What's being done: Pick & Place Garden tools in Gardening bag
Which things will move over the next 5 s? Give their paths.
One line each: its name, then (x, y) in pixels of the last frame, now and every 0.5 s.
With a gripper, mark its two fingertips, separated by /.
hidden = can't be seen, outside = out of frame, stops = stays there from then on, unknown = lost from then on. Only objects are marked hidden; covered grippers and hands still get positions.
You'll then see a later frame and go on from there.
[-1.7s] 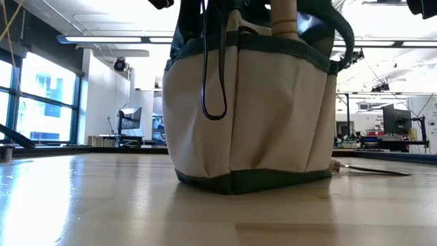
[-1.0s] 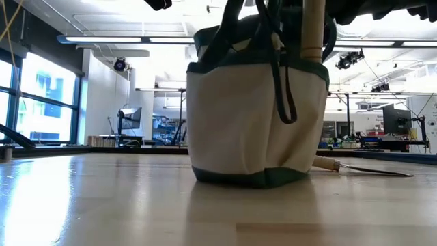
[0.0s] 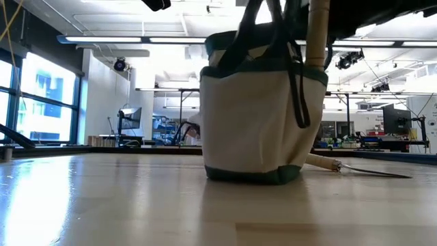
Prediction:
canvas gardening bag with green trim: (264, 101) (268, 101) (275, 101) (283, 101) stops
metal trowel with wooden handle: (350, 167) (350, 167) (348, 167) (342, 167) (339, 167) stops
garden tool with grooved wooden handle: (314, 70) (311, 65) (318, 65) (334, 69) stops
robot's right gripper: (269, 29)/(268, 31) (276, 31)/(274, 36) (284, 48)/(283, 51) (290, 57)/(288, 60) (293, 55)/(289, 61) (300, 2)/(289, 23) outside outside (361, 46)/(352, 60) (343, 82)/(331, 77) (336, 129)/(324, 121)

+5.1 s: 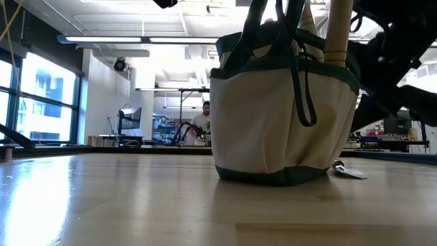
robot's left gripper: outside outside outside outside outside outside (188, 6)/(183, 5) (197, 7)/(195, 5) (202, 16)/(200, 12) stops
robot's right gripper: (335, 135)/(324, 127) (326, 136)/(315, 127) (326, 137)/(316, 129) (335, 145)/(317, 132) (349, 153)/(319, 140) (355, 156)/(319, 142) (336, 150)/(305, 134) (340, 150)/(307, 136) (344, 153)/(309, 137) (348, 171)/(312, 155) (350, 174)/(320, 163)

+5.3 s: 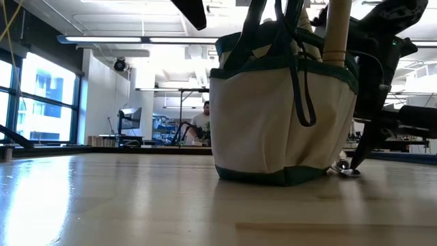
canvas gardening bag with green trim: (282, 101) (257, 101) stops
metal trowel with wooden handle: (343, 167) (333, 163) (348, 133) (357, 115) hidden hidden (329, 7) hidden hidden hidden hidden
garden tool with grooved wooden handle: (333, 69) (320, 71) stops
robot's left gripper: (202, 16)/(201, 12) (203, 15)/(202, 11) (183, 24)/(177, 23) (156, 27)/(148, 28) (156, 17)/(150, 22) outside outside outside outside outside outside
robot's right gripper: (351, 174)/(331, 168) (348, 173)/(342, 171) (363, 159)/(358, 157) (354, 96)/(350, 95) outside outside (320, 3)/(318, 2) (305, 19)/(304, 13) outside outside outside

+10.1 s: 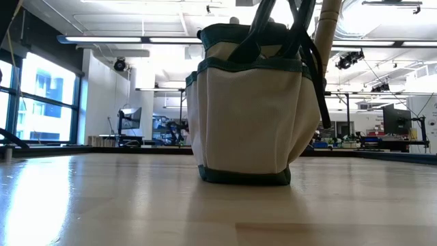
metal trowel with wooden handle: hidden hidden hidden hidden hidden hidden (127, 10) (153, 26) (165, 10) (132, 3) (105, 27)

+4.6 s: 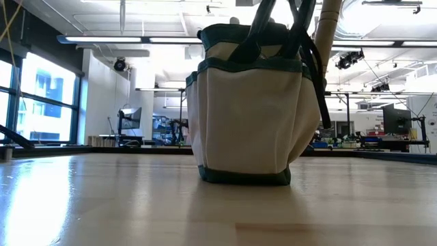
canvas gardening bag with green trim: (253, 101) (253, 101) (253, 101) (253, 101) (253, 101) (253, 101) (253, 101) (253, 101) (255, 101) (264, 101) (272, 101)
metal trowel with wooden handle: (123, 2) (100, 34) (78, 55) (73, 51) (92, 26) (113, 6) (149, 19) (173, 32) (180, 63) (195, 81) (206, 94)
garden tool with grooved wooden handle: (317, 71) (317, 71) (317, 71) (317, 71) (317, 71) (317, 71) (317, 71) (317, 71) (318, 71) (330, 71) (338, 71)
robot's left gripper: outside outside (96, 14)/(95, 10) outside outside outside outside outside (185, 12)/(185, 7) (201, 36)/(202, 30) (217, 42)/(218, 36)

